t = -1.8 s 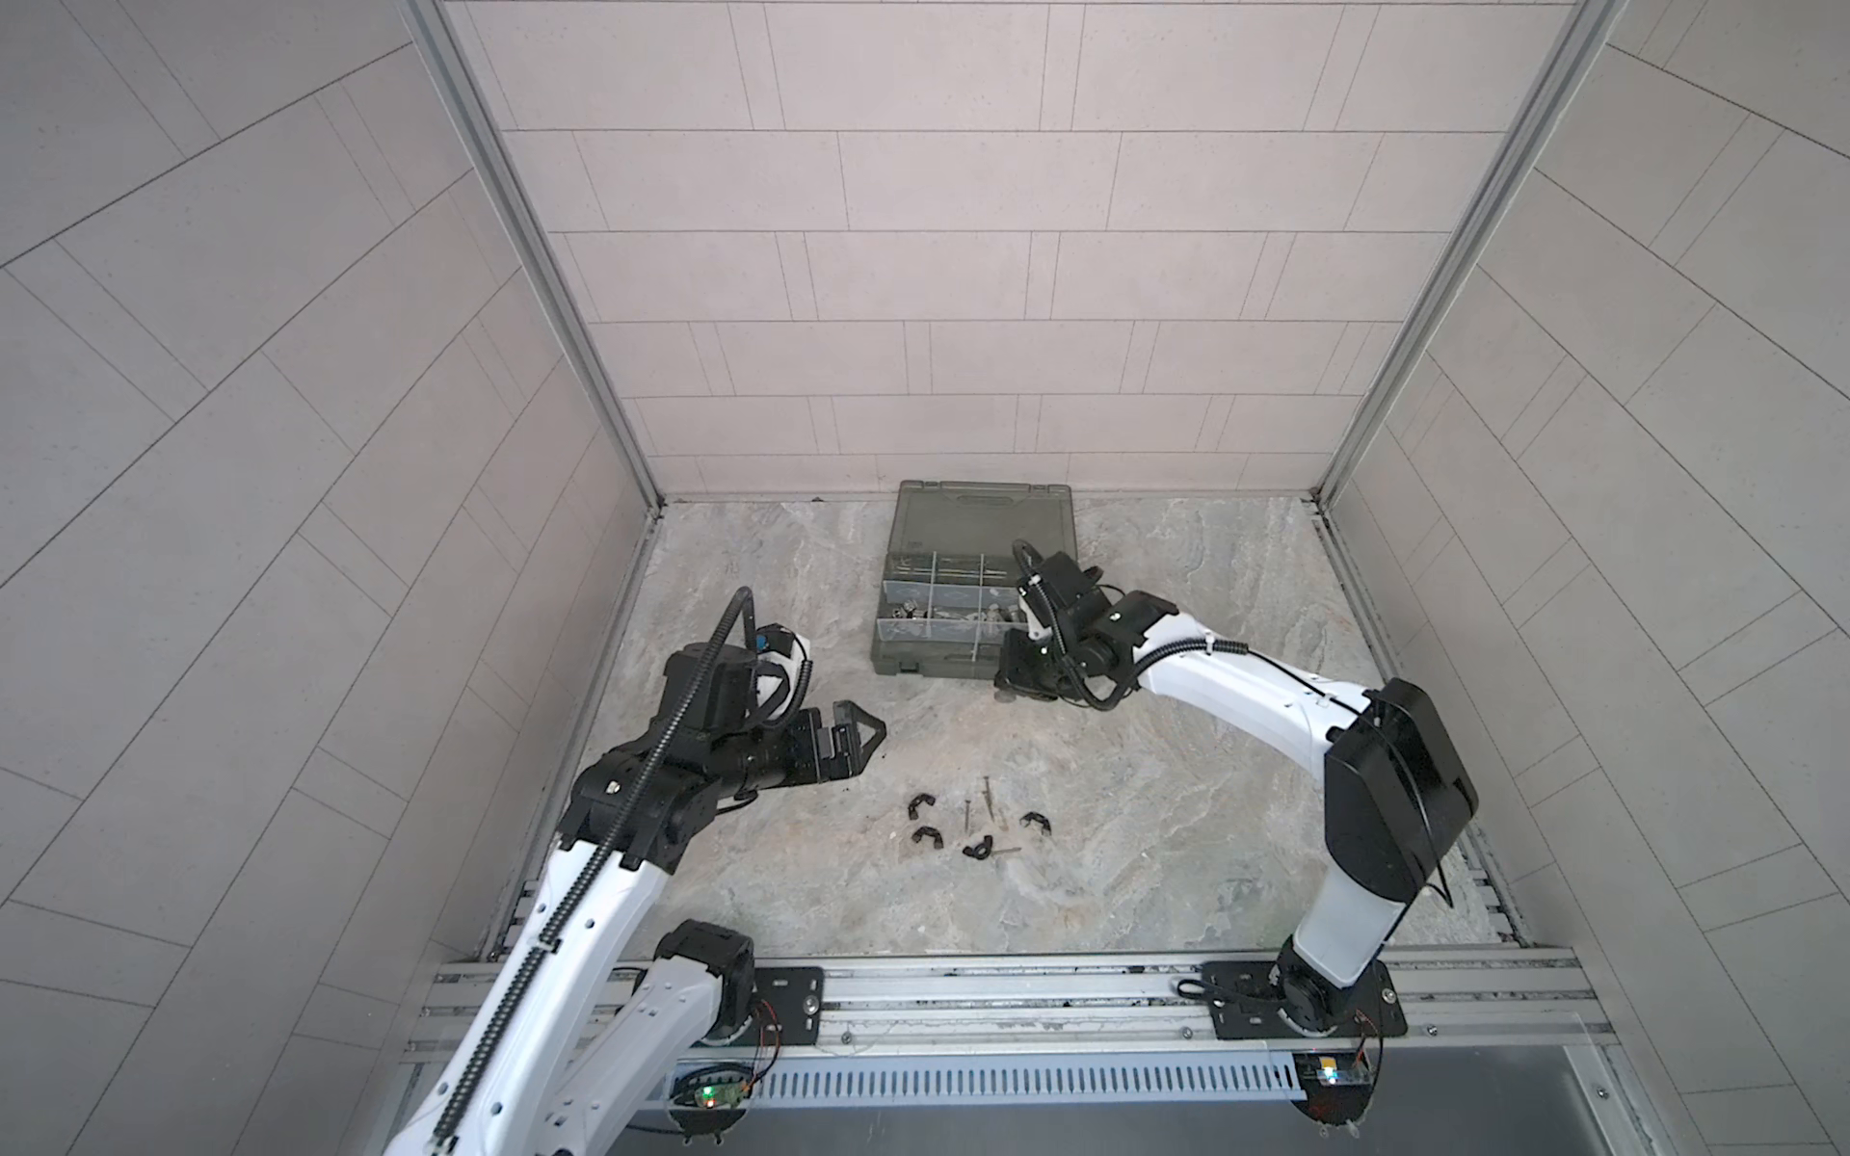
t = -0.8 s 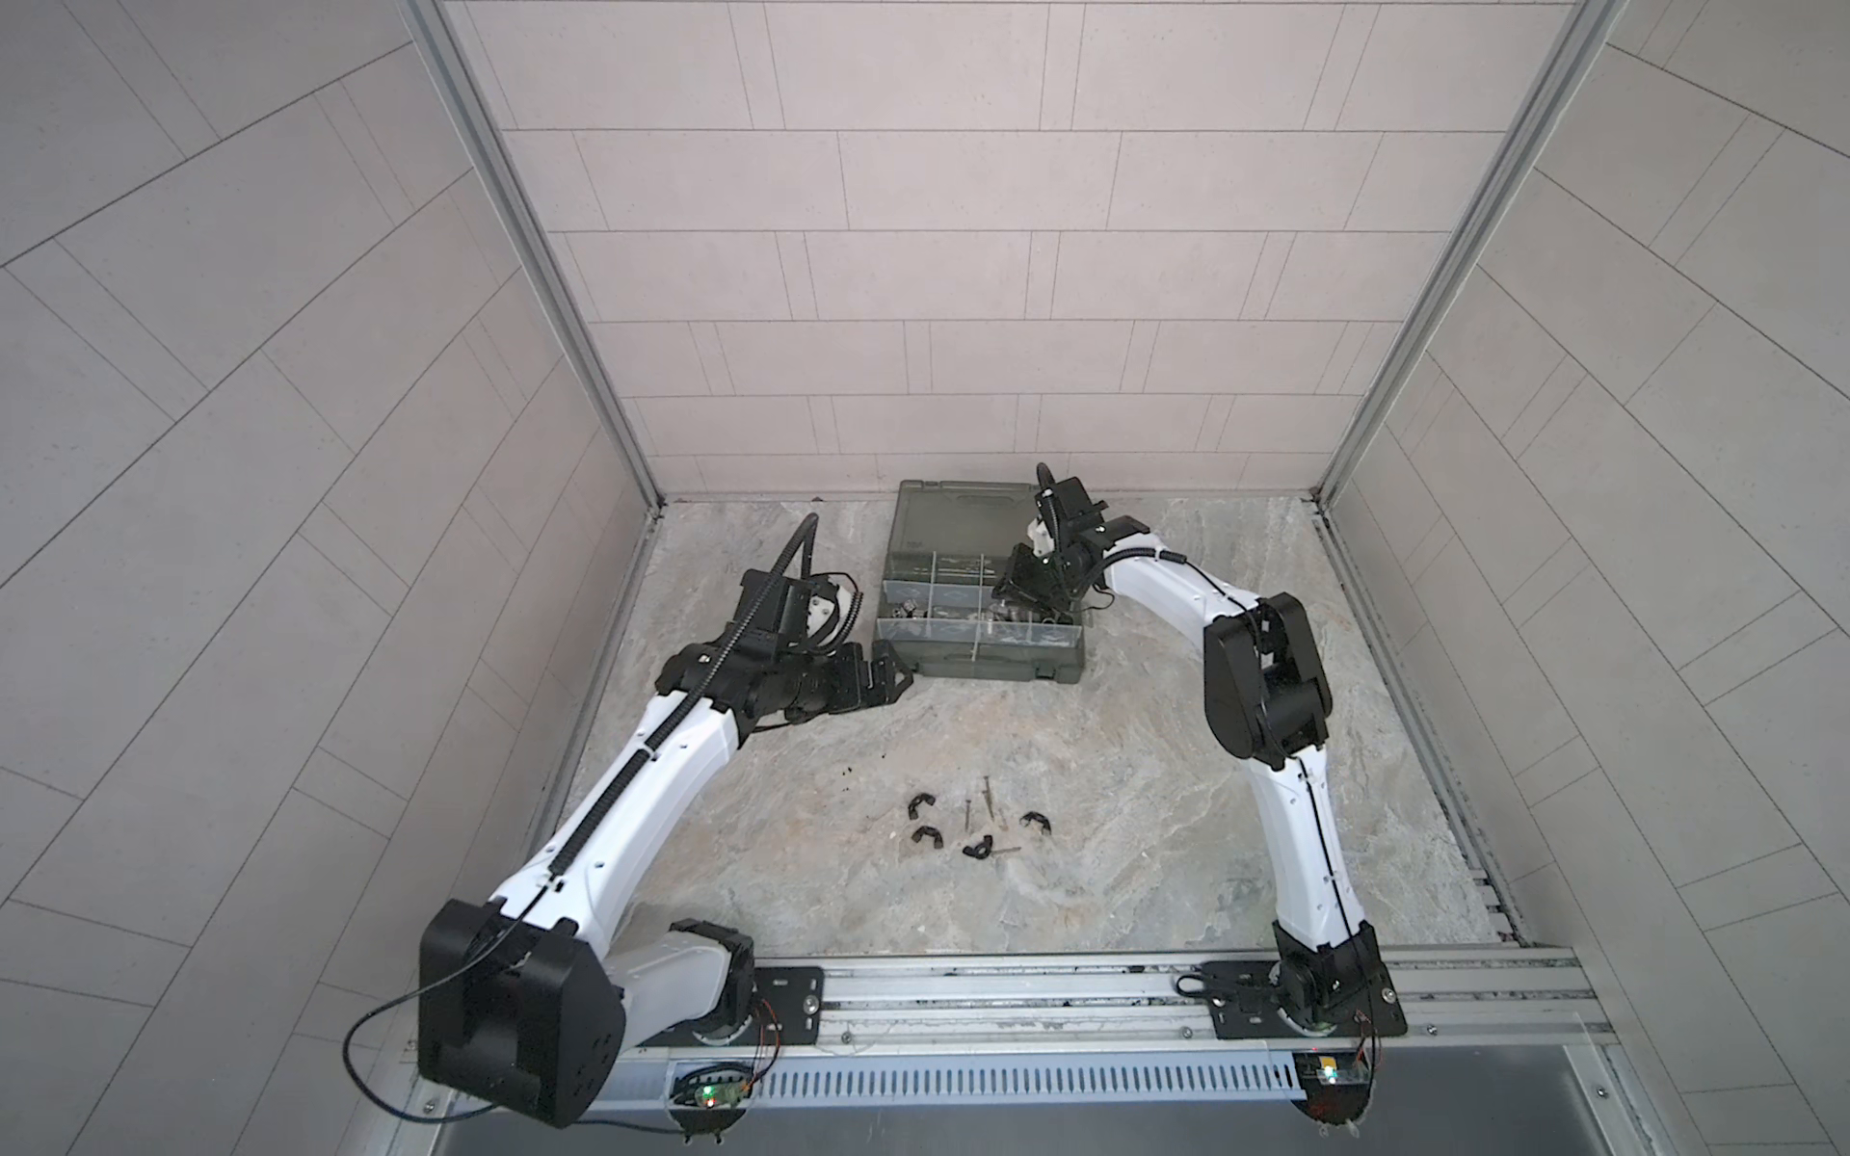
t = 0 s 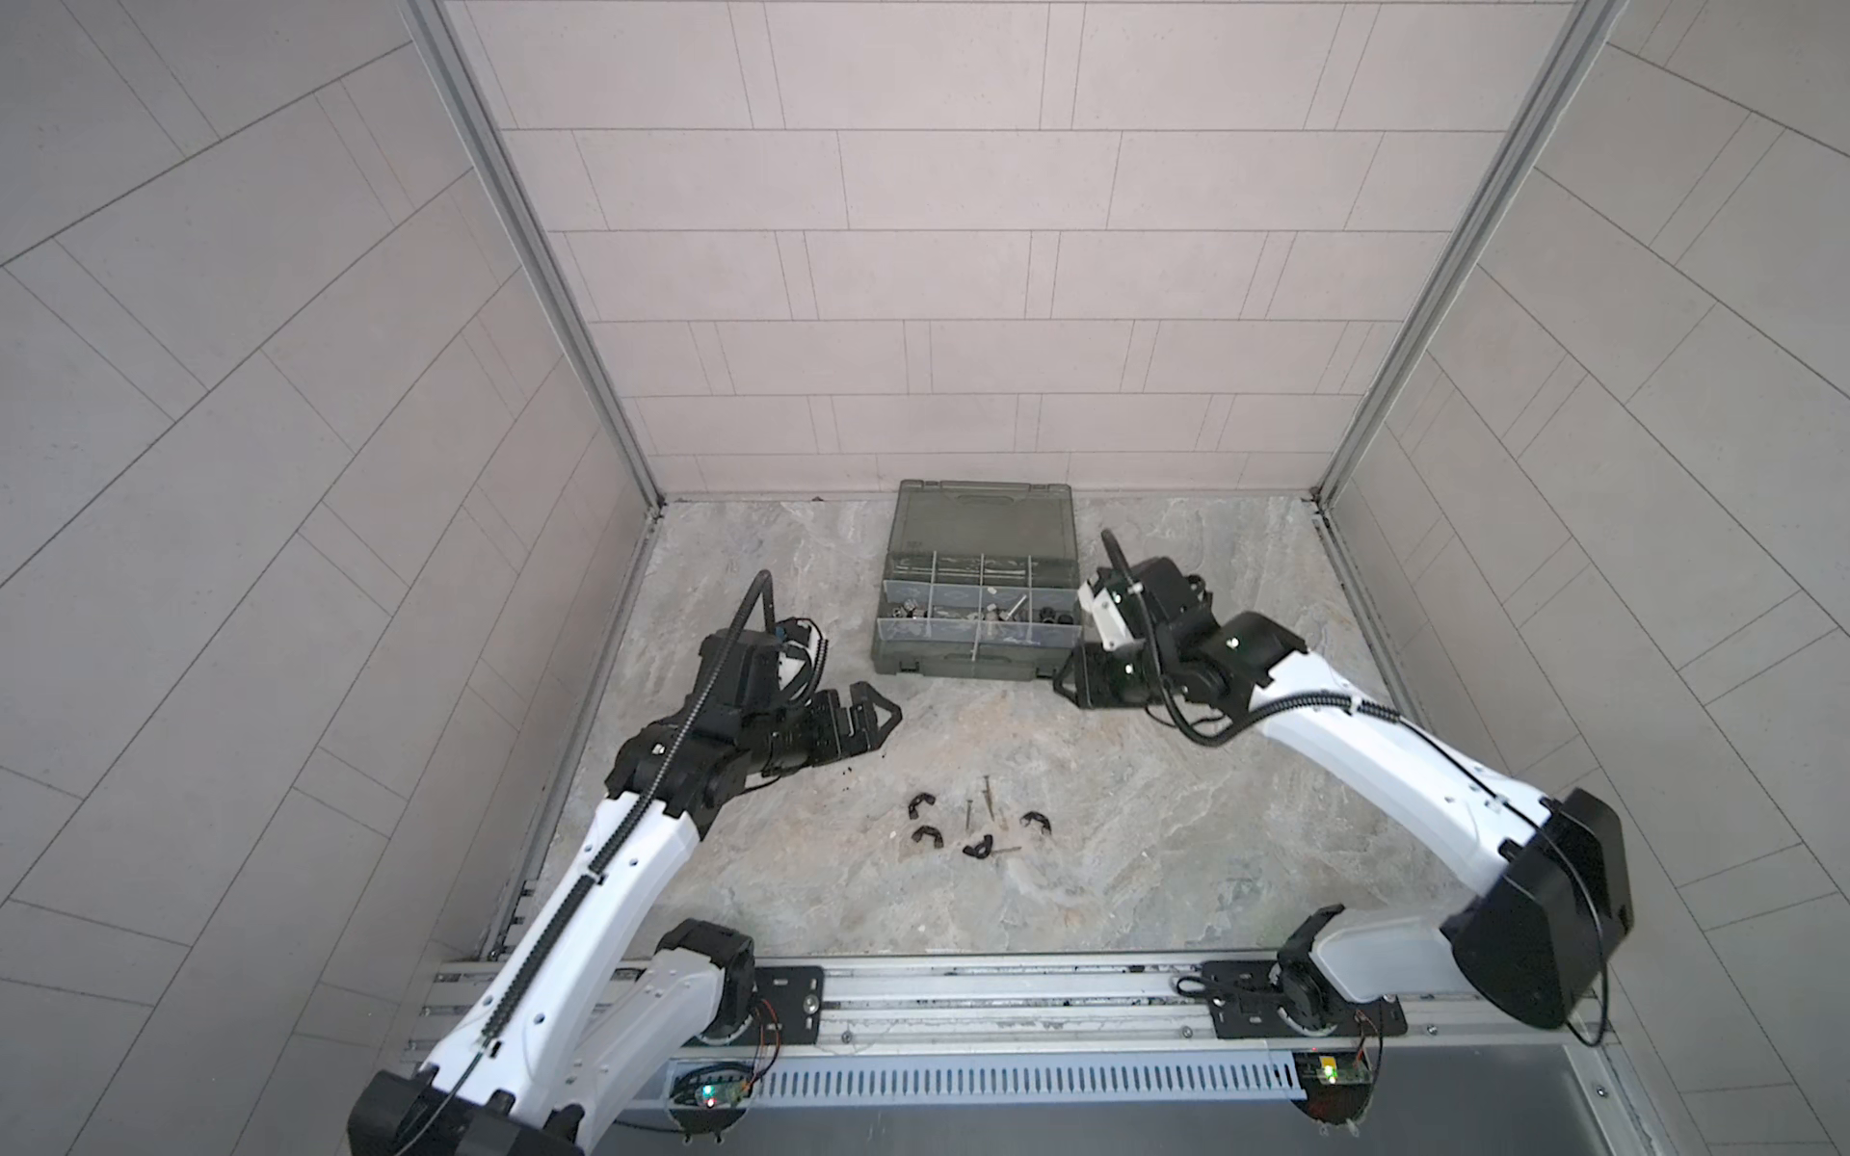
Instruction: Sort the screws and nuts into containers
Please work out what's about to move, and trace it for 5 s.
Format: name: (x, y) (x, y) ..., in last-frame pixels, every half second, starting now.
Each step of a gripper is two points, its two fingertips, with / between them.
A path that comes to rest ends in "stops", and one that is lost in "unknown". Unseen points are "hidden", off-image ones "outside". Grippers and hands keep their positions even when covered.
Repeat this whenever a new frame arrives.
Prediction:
black wing nut: (1035, 821) (1035, 821) (1035, 821) hidden hidden hidden hidden hidden (1006, 653) hidden (1009, 653)
left gripper: (902, 711)/(896, 722) (906, 734)/(900, 743) (910, 738)/(904, 749) (903, 741)/(897, 750) (897, 741)/(892, 751) (901, 736)/(895, 748) (911, 718)/(906, 729) (917, 712)/(911, 724) (914, 710)/(908, 721) (898, 732)/(892, 744) (879, 761)/(874, 773)
right gripper: (1052, 679)/(1058, 691) (1081, 764)/(1087, 775) (1062, 811)/(1070, 822) (1039, 827)/(1049, 834) (1034, 831)/(1042, 835) (1030, 781)/(1036, 784) (1005, 667)/(1011, 670) (1002, 639)/(1011, 644) (1008, 660)/(1020, 666) (1013, 769)/(1024, 774) (984, 845)/(996, 851)

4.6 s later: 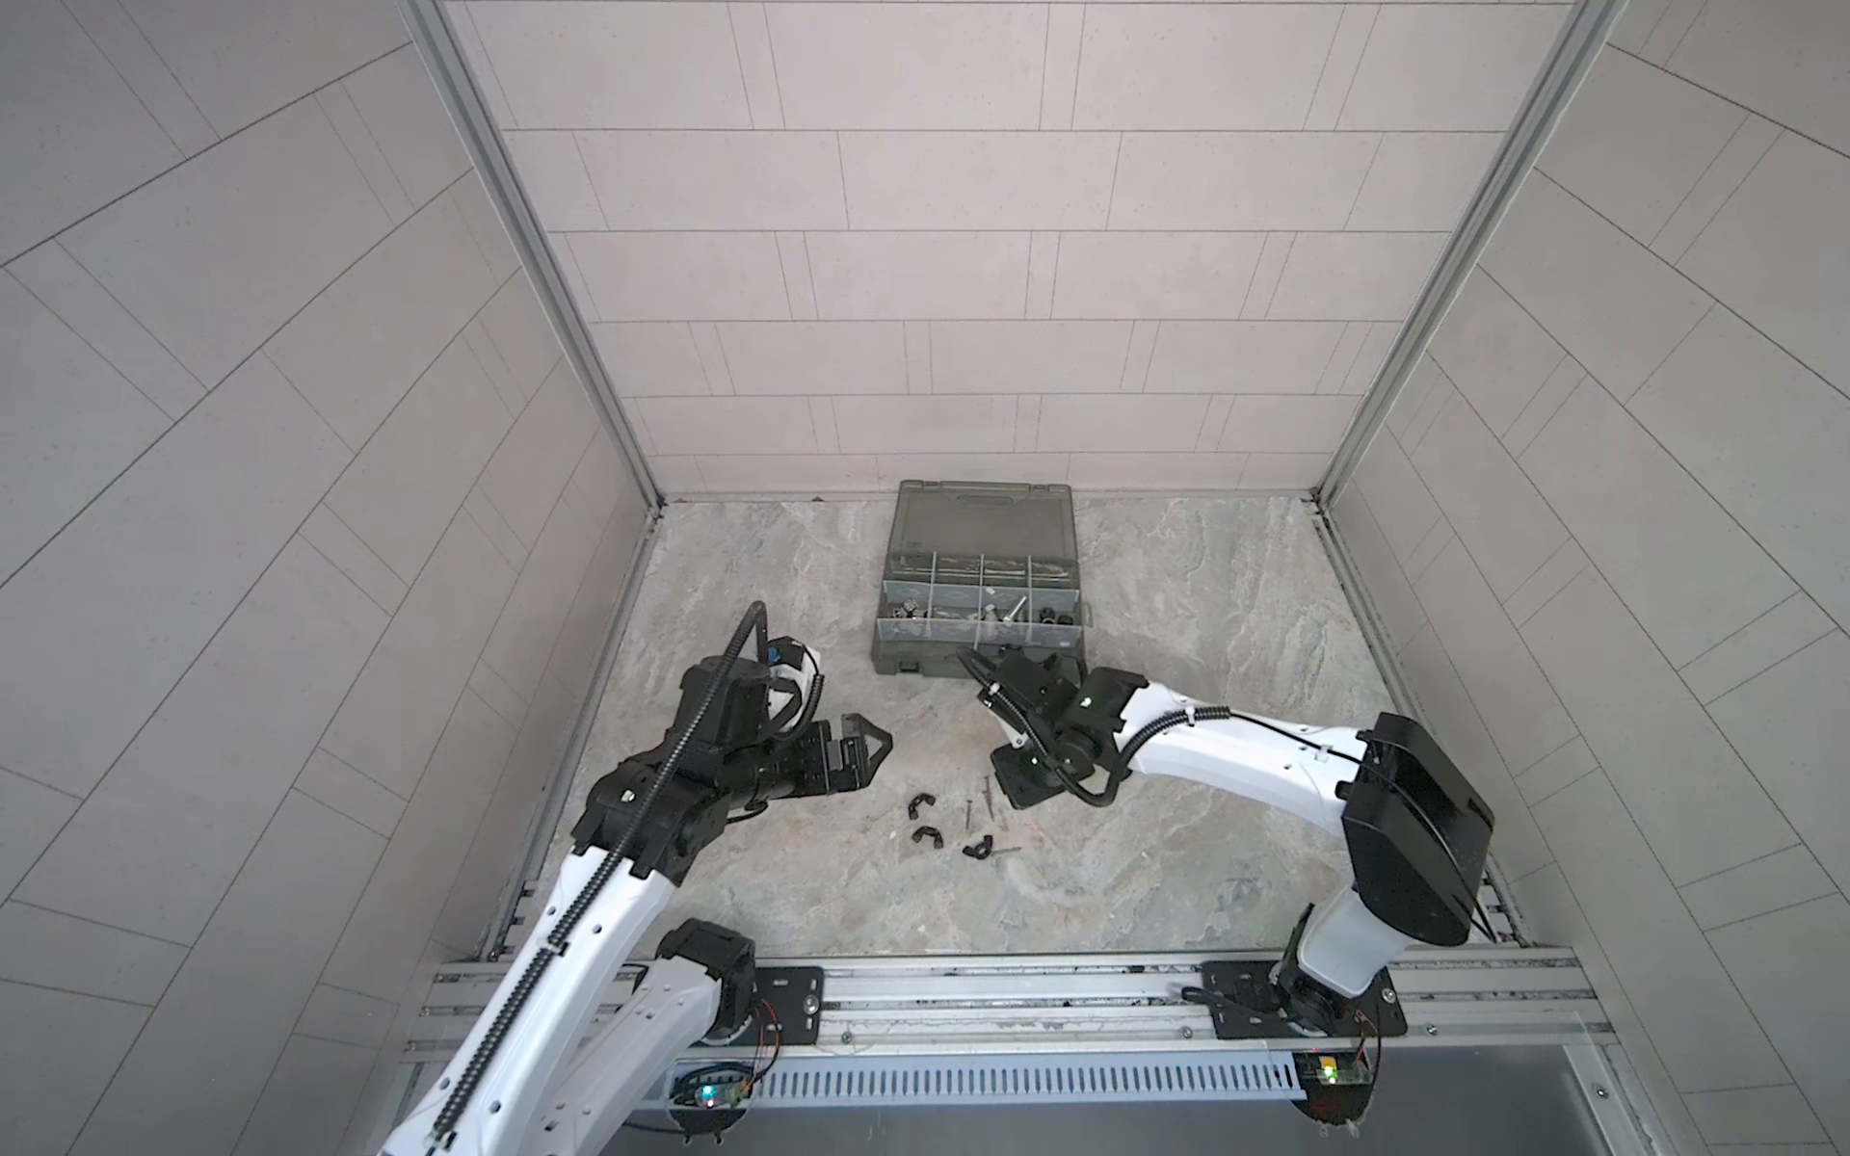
right gripper: (1012, 803)/(1023, 809) (977, 855)/(989, 861) (971, 870)/(983, 873) (971, 875)/(983, 878) (968, 869)/(980, 873) (968, 857)/(980, 862) (963, 846)/(975, 852) (951, 838)/(963, 844) (946, 836)/(955, 841) (952, 838)/(960, 840) (960, 822)/(966, 825)

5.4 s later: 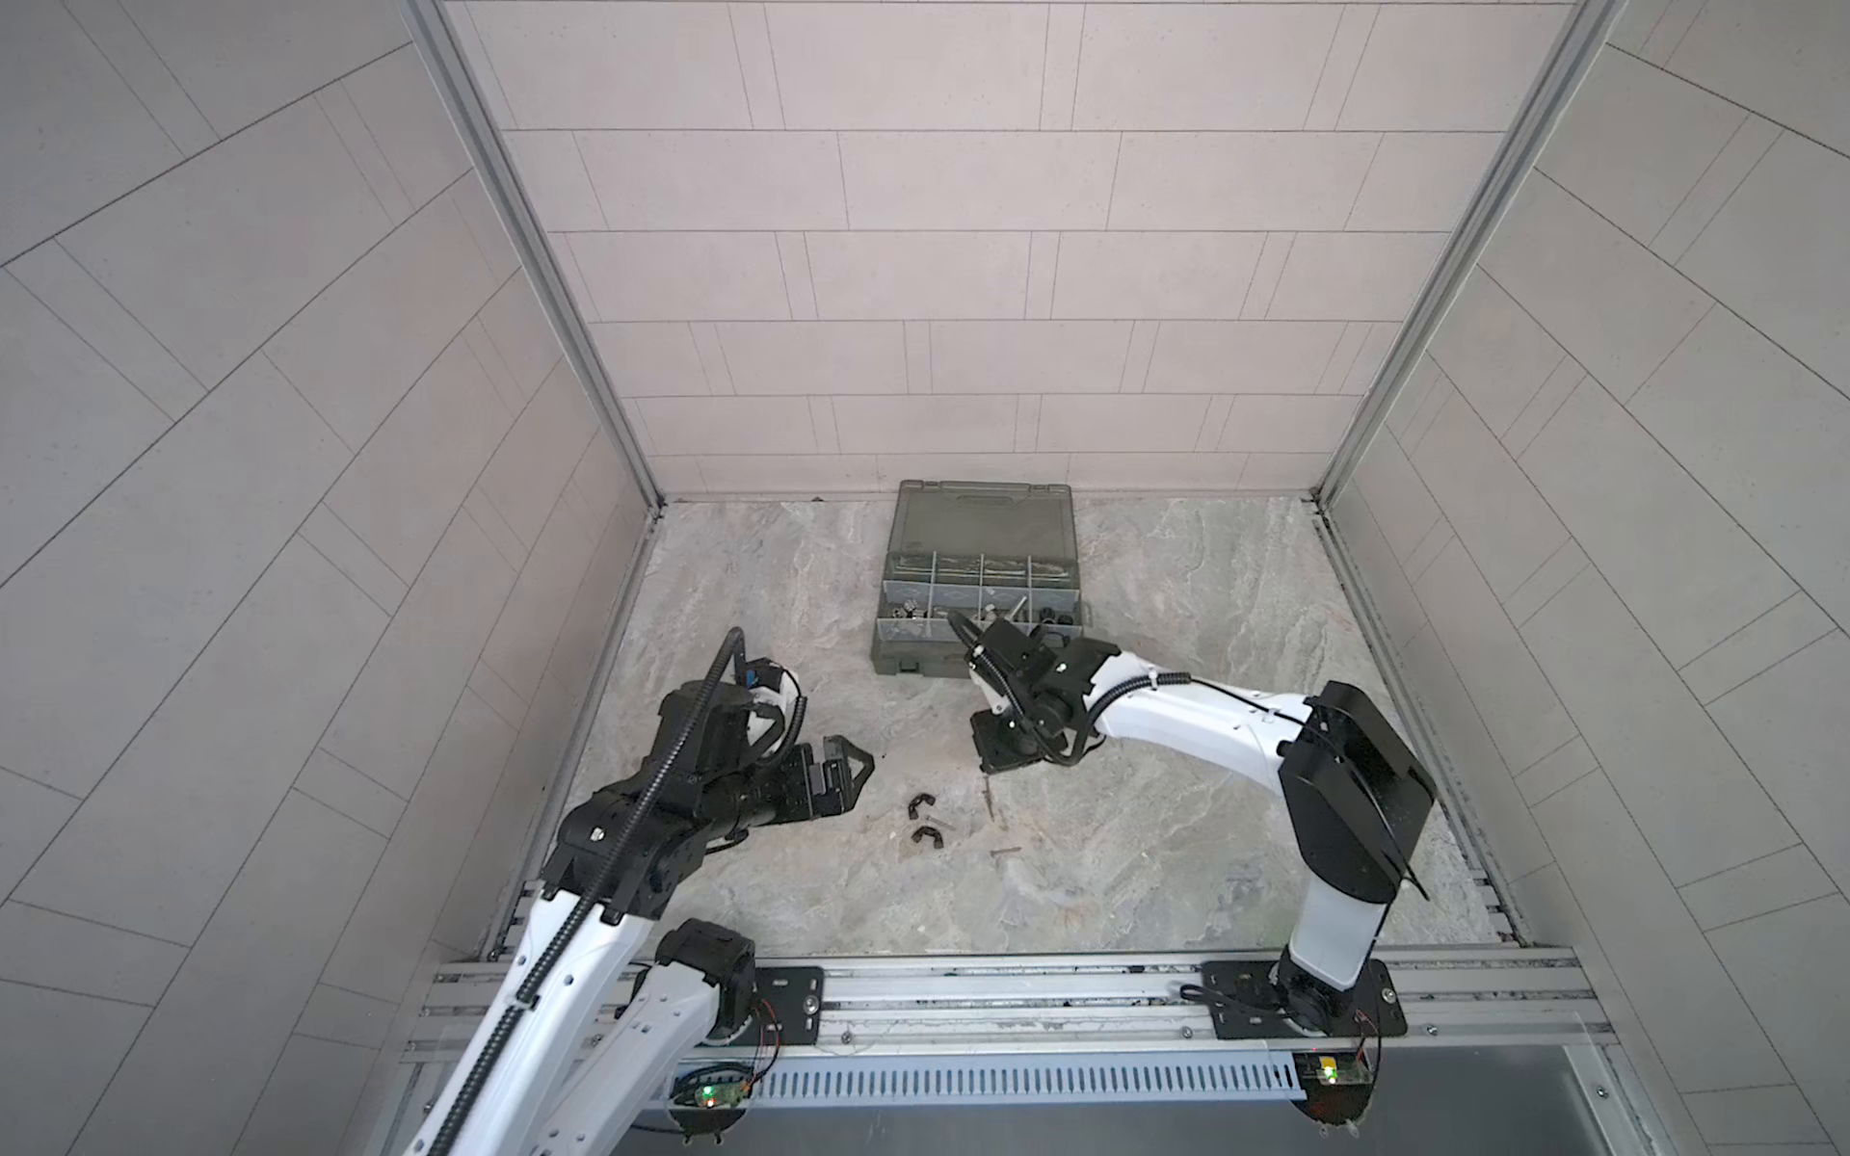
left gripper: (876, 757)/(870, 769) (896, 711)/(890, 722) (905, 699)/(899, 711) (905, 697)/(899, 709) (896, 710)/(890, 722) (873, 750)/(867, 761) (854, 776)/(849, 787) (845, 779)/(842, 790) stops
right gripper: (983, 769)/(989, 775) (1009, 644)/(1015, 650) (1009, 642)/(1015, 647) (1016, 642)/(1024, 647) (1018, 677)/(1027, 686) (961, 765)/(972, 772) (920, 818)/(931, 824) stops

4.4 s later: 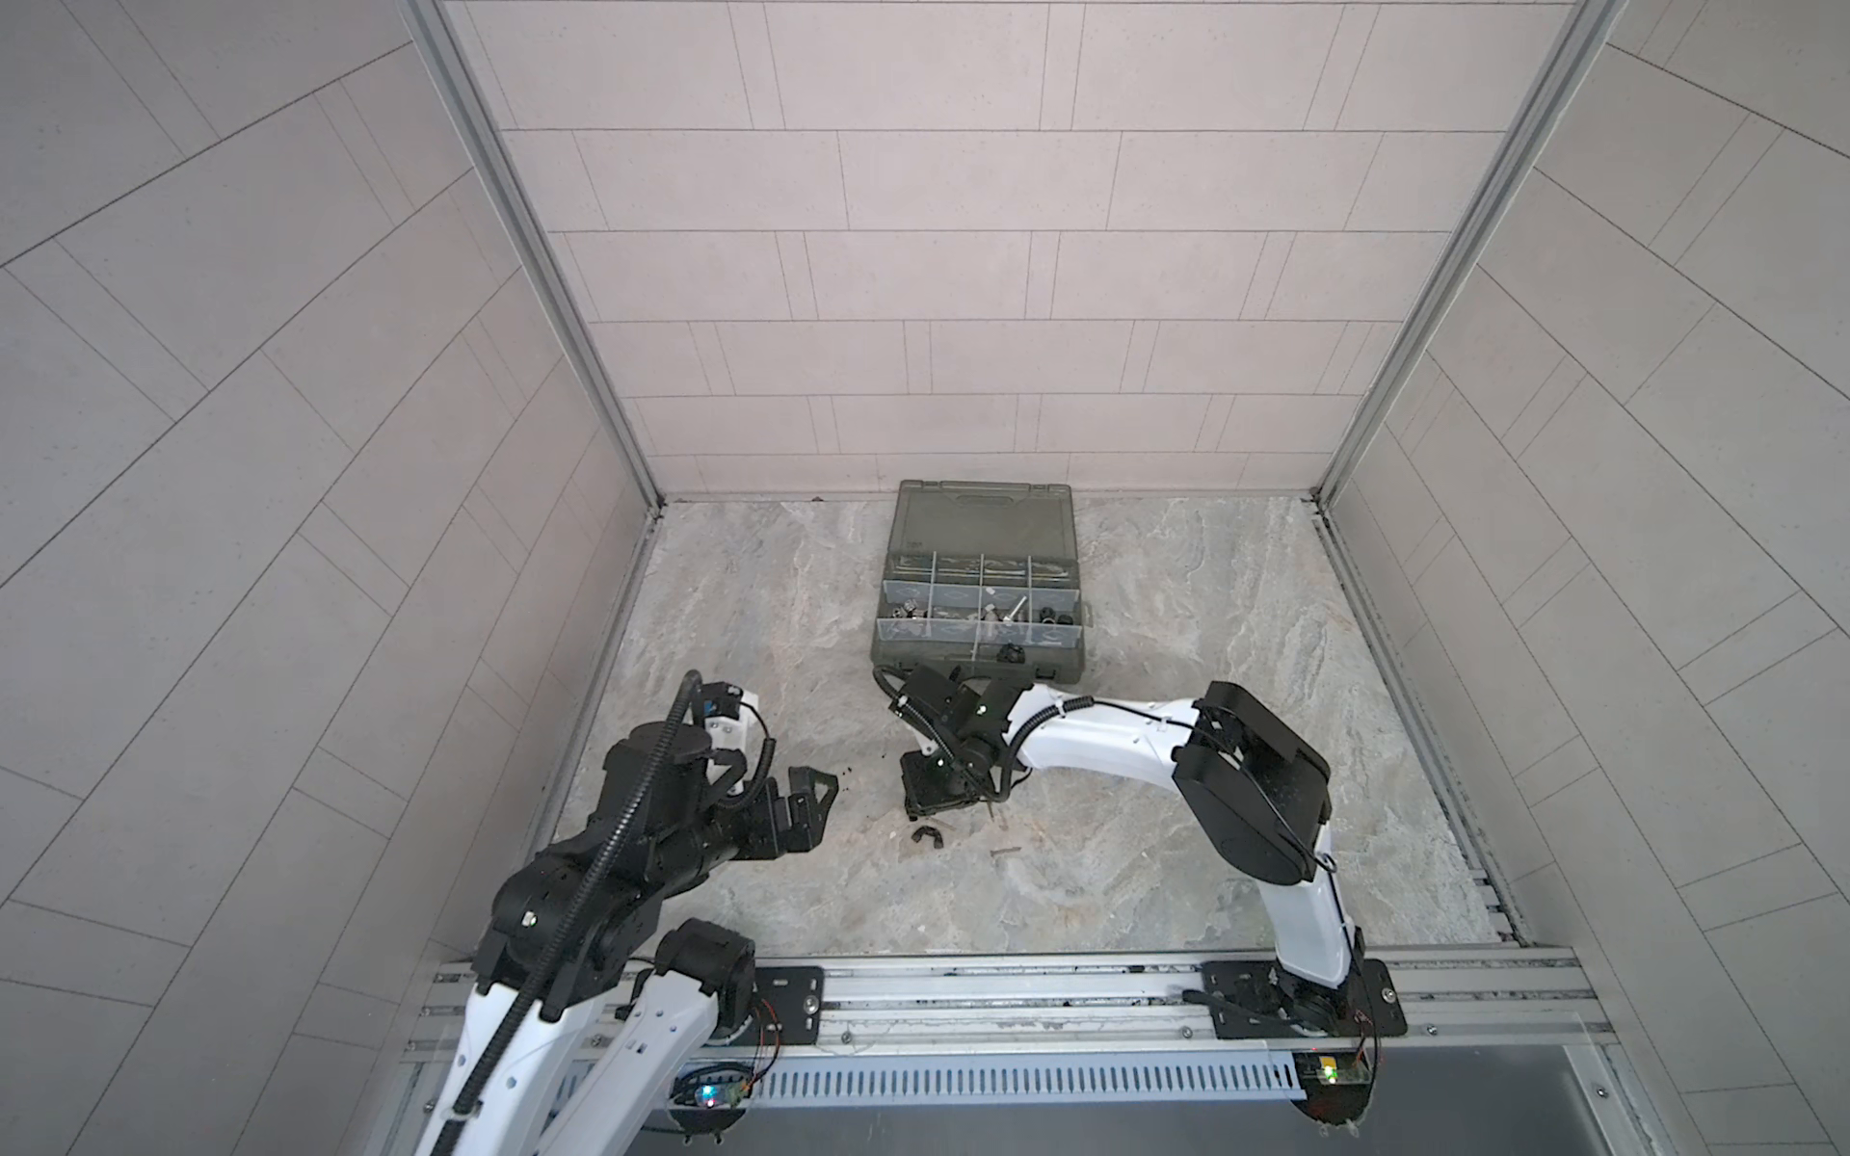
left gripper: (838, 777)/(835, 789) (837, 779)/(834, 791) (835, 780)/(832, 792) (835, 780)/(832, 792) (835, 780)/(832, 792) (847, 757)/(844, 768) (860, 729)/(857, 740) (867, 719)/(863, 731) (853, 736)/(849, 747) (824, 778)/(821, 790) (806, 803)/(806, 815)
right gripper: (908, 815)/(914, 818) (914, 812)/(920, 815) (922, 808)/(927, 811) (933, 801)/(939, 804) (945, 795)/(951, 798) (981, 714)/(986, 717) (1005, 638)/(1011, 641) (1003, 646)/(1012, 650) (989, 725)/(1001, 731) (957, 821)/(969, 827) (934, 858)/(945, 864)

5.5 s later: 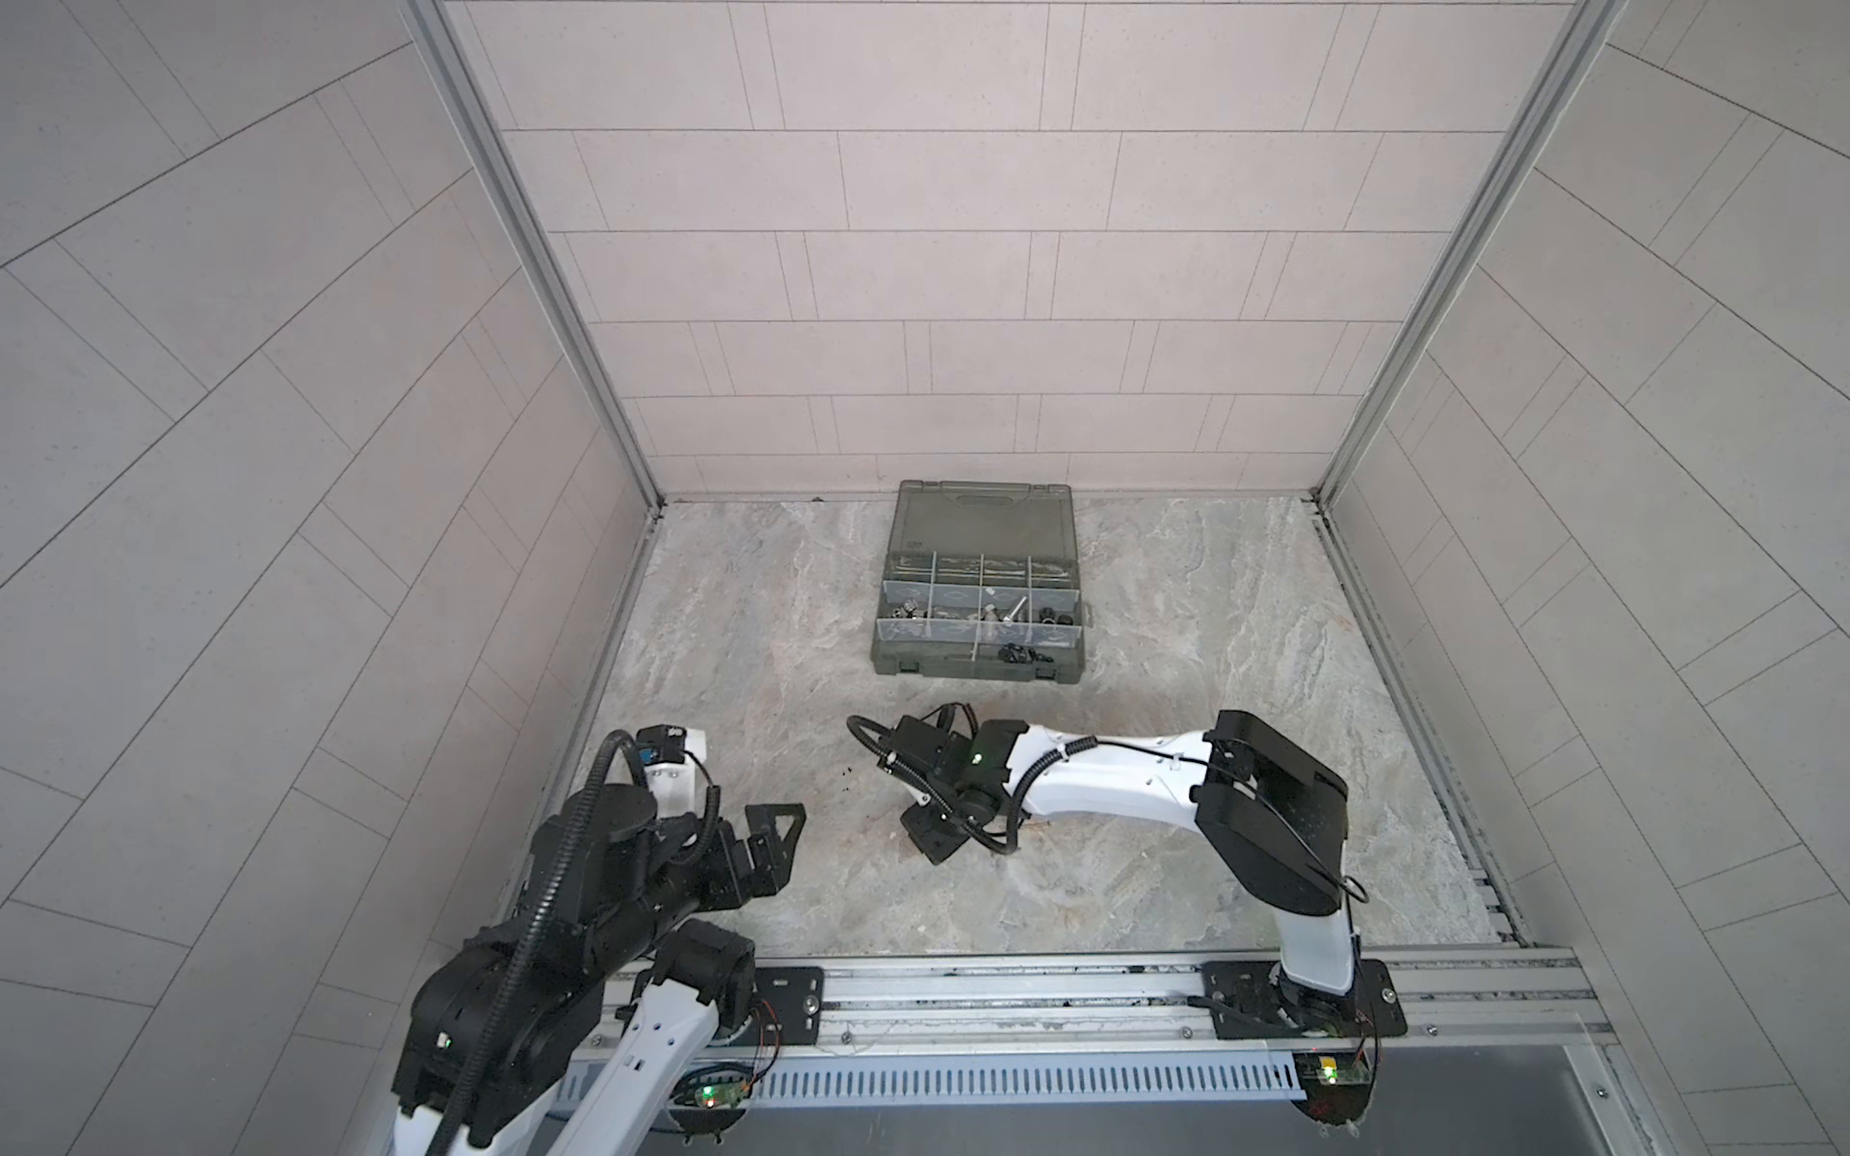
left gripper: (804, 806)/(804, 818) (809, 797)/(807, 809) (830, 765)/(827, 777) (867, 716)/(863, 728) (884, 702)/(879, 714) (894, 718)/(888, 730) (961, 741)/(955, 753) (993, 782)/(985, 788) (1012, 826)/(1001, 826) (1020, 857)/(1009, 855) (1025, 866)/(1013, 864)
right gripper: (931, 861)/(936, 864) (943, 825)/(949, 828) (971, 738)/(976, 742) (1005, 639)/(1011, 644) (1014, 639)/(1021, 644) (1031, 643)/(1037, 654) (1088, 718)/(1094, 730) (1119, 749)/(1124, 761) (1139, 763)/(1145, 774) (1147, 759)/(1153, 770) (1154, 757)/(1158, 769)

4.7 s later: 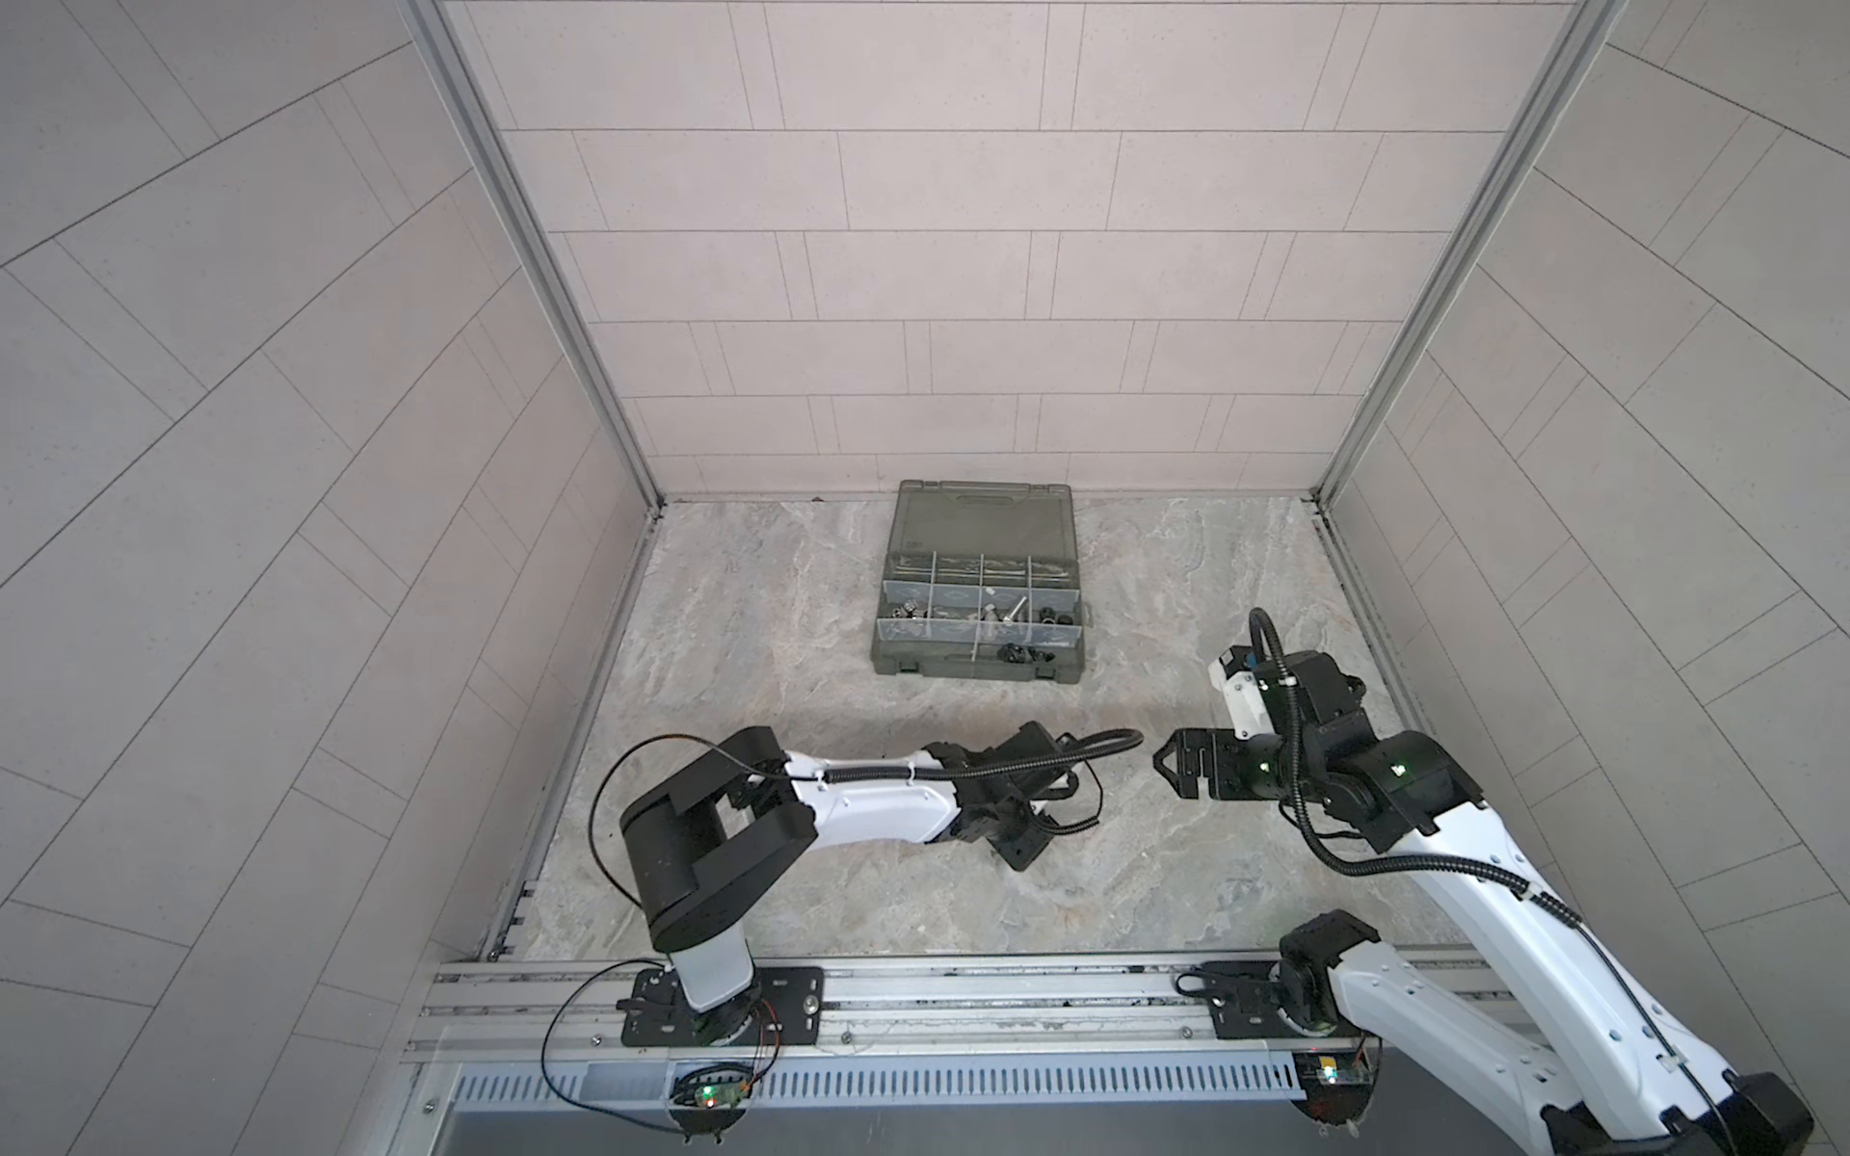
left gripper: (1023, 870)/(1012, 867) (1026, 864)/(1015, 861) (1035, 861)/(1023, 858) (1038, 861)/(1026, 858) (1035, 861)/(1029, 858) (1003, 812)/(997, 812) (971, 721)/(965, 721) (925, 654)/(919, 654) stops

